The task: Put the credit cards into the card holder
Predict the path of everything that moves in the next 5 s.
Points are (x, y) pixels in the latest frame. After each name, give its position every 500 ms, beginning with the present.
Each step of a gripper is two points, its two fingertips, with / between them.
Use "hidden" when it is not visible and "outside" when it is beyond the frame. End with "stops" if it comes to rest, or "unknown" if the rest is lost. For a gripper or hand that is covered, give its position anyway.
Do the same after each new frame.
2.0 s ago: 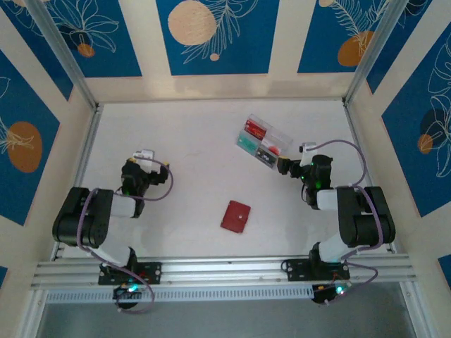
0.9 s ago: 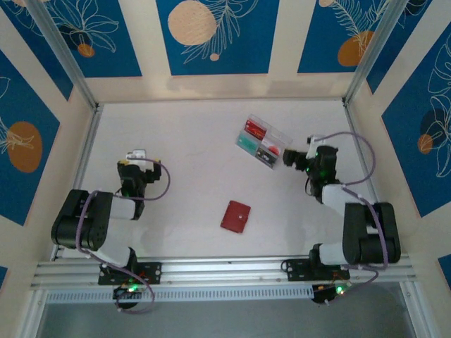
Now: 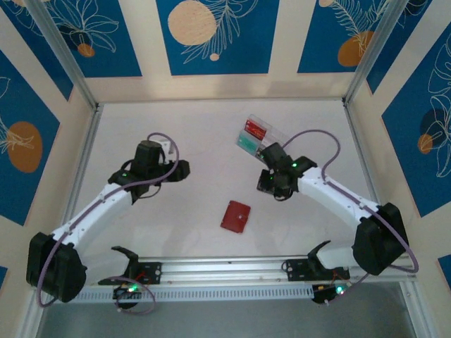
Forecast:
robot's left gripper: (176, 168)/(187, 167) (218, 204)/(222, 203) (216, 211)/(217, 210) (224, 203)/(224, 203) (223, 206)/(223, 206) stops
robot's right gripper: (263, 187)/(270, 189) (248, 218)/(250, 219) (239, 198)/(243, 198) (232, 210)/(238, 210) (230, 215)/(237, 214) (236, 214)/(236, 214) (249, 210)/(249, 210) (246, 199)/(251, 201) (233, 209)/(237, 210) (237, 212)/(244, 215) (236, 208)/(240, 210)

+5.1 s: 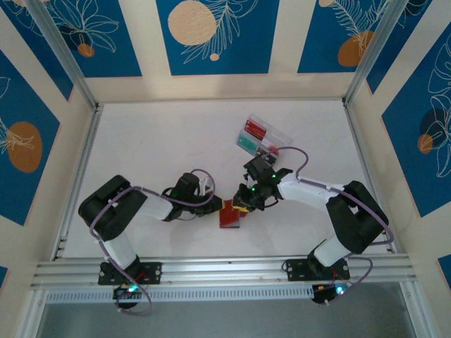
red card holder: (230, 213) (246, 213) (252, 211) (241, 210) (245, 211) (245, 211) (238, 215) (240, 215) stops
robot's left gripper: (223, 208)/(223, 208) (211, 208)/(214, 207) (191, 210)/(194, 208) (188, 206)/(191, 204) (198, 202)/(200, 201) (199, 202)/(201, 201) (199, 202)/(201, 202) (199, 196)/(201, 196) (213, 199)/(214, 199) (233, 206)/(239, 206) (228, 208)/(235, 209)
robot's right gripper: (234, 207)/(237, 208) (245, 203)/(246, 203) (236, 204)/(237, 204) (220, 209)/(227, 209) (219, 206)/(230, 206) (236, 204)/(254, 202) (250, 207)/(250, 207) (241, 207)/(242, 207) (248, 212)/(249, 213) (243, 210)/(250, 213) (242, 210)/(250, 214)

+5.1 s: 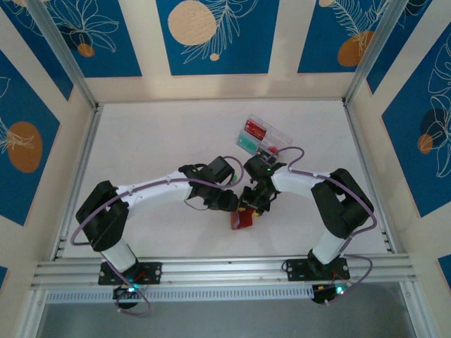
robot's left gripper: (228, 209)/(235, 210) (229, 206)/(237, 206) (228, 207)/(235, 207) (227, 206)/(229, 207) (226, 206)/(226, 206) stops
robot's right gripper: (242, 210)/(250, 214) (242, 211)/(250, 214) (242, 210)/(250, 214) (242, 211)/(250, 214) (242, 207)/(254, 211) (254, 198)/(263, 200) (240, 200)/(244, 201) (239, 205)/(244, 206) (241, 206)/(247, 207) (239, 204)/(245, 205) (238, 203)/(244, 204)

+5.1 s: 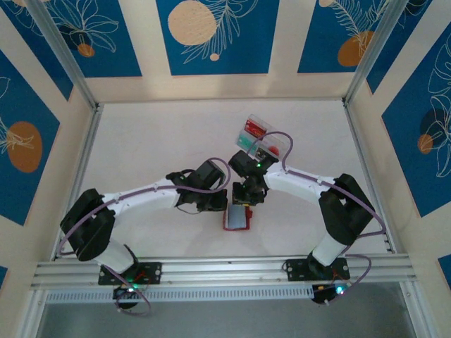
robot's left gripper: (225, 207)/(225, 207) (225, 207)/(225, 207) (218, 210)/(218, 210) (216, 213)/(216, 213) (206, 214)/(209, 213) (216, 215)/(216, 215) (226, 214)/(226, 214) (221, 221)/(221, 221) (224, 216)/(224, 216) (227, 217)/(227, 217) (227, 219)/(227, 219)
robot's right gripper: (238, 203)/(243, 204) (237, 204)/(242, 205) (235, 203)/(236, 203) (223, 207)/(223, 207) (219, 210)/(223, 210) (213, 209)/(223, 211) (218, 205)/(230, 209) (217, 204)/(229, 208) (216, 204)/(228, 209) (218, 203)/(230, 208) (221, 201)/(234, 207)

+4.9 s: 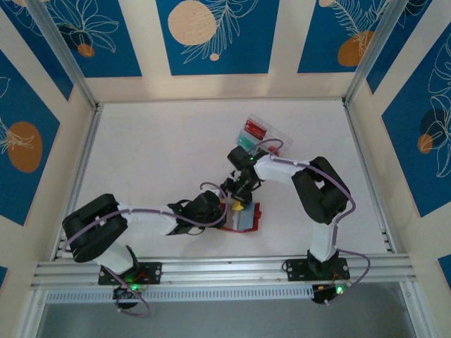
red card holder: (239, 217) (238, 217) (237, 216) (237, 216) (237, 219) (238, 221) (238, 224) (238, 227) (232, 223) (222, 216) (214, 211)
robot's left gripper: (225, 218)/(225, 218) (225, 225)/(225, 225) (225, 221)/(225, 221) (228, 223)/(228, 223) (228, 224)/(228, 224) (228, 223)/(228, 223) (227, 226)/(227, 226) (226, 225)/(226, 225) (215, 220)/(215, 220) (203, 219)/(203, 219) (201, 204)/(201, 204)
robot's right gripper: (220, 202)/(233, 207) (216, 196)/(228, 203) (215, 194)/(227, 201) (214, 189)/(226, 196) (219, 197)/(230, 202) (228, 199)/(241, 201) (233, 204)/(245, 204) (236, 219)/(247, 218) (249, 229)/(258, 229) (241, 215)/(248, 216) (233, 209)/(240, 209)

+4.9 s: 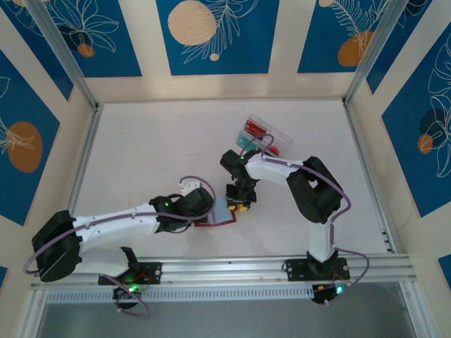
robot's left gripper: (199, 208)/(199, 208) (217, 205)/(217, 205) (221, 209)/(221, 209) (224, 206)/(224, 206) (219, 210)/(219, 210) (215, 214)/(215, 214) (213, 215)/(213, 215) (212, 215)/(212, 215) stops
robot's right gripper: (233, 209)/(240, 209) (233, 208)/(240, 209) (237, 192)/(248, 193) (273, 147)/(289, 147) (273, 145)/(288, 142) (271, 149)/(285, 145) (274, 144)/(286, 140) (276, 138)/(284, 135) (275, 138)/(283, 136) stops

